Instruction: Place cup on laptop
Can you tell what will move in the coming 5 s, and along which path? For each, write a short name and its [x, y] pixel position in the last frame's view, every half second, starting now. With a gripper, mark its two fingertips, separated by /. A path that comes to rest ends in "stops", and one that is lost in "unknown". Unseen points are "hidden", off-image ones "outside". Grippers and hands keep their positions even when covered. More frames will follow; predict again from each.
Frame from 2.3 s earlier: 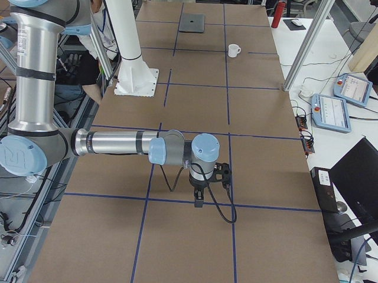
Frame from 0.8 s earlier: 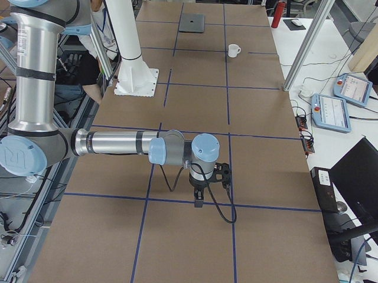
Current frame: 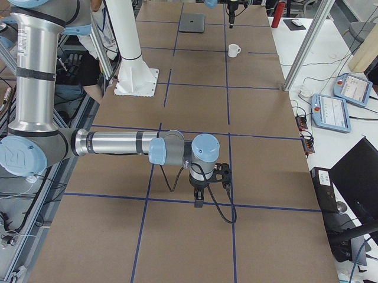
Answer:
white mug: [234, 51] [234, 51] [234, 51] [234, 51] [232, 51] [233, 48] [233, 45] [227, 34] [219, 20] [211, 10] [204, 11]
robot's left gripper: [230, 27]/[231, 33] [234, 38]/[236, 44] [236, 45]/[239, 51] [235, 51]/[238, 57] [235, 53]/[236, 58] [234, 56]/[235, 57] [237, 53]/[237, 54] [240, 40]/[241, 41] [233, 24]/[233, 24] [214, 14]/[214, 15] [203, 13]/[203, 14]

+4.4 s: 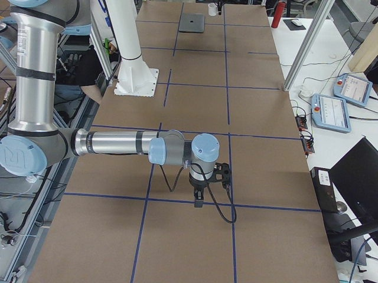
white mug: [213, 9] [206, 10] [198, 11] [193, 13] [192, 15] stops
robot's left gripper: [219, 16]/[219, 17] [205, 13]/[205, 14] [200, 14]/[200, 15] [198, 19]/[198, 20] [197, 21]/[197, 22] [197, 21]/[197, 22] [197, 21]/[197, 23] [198, 20]/[198, 24] [200, 15]/[198, 20] outside/[202, 4] outside

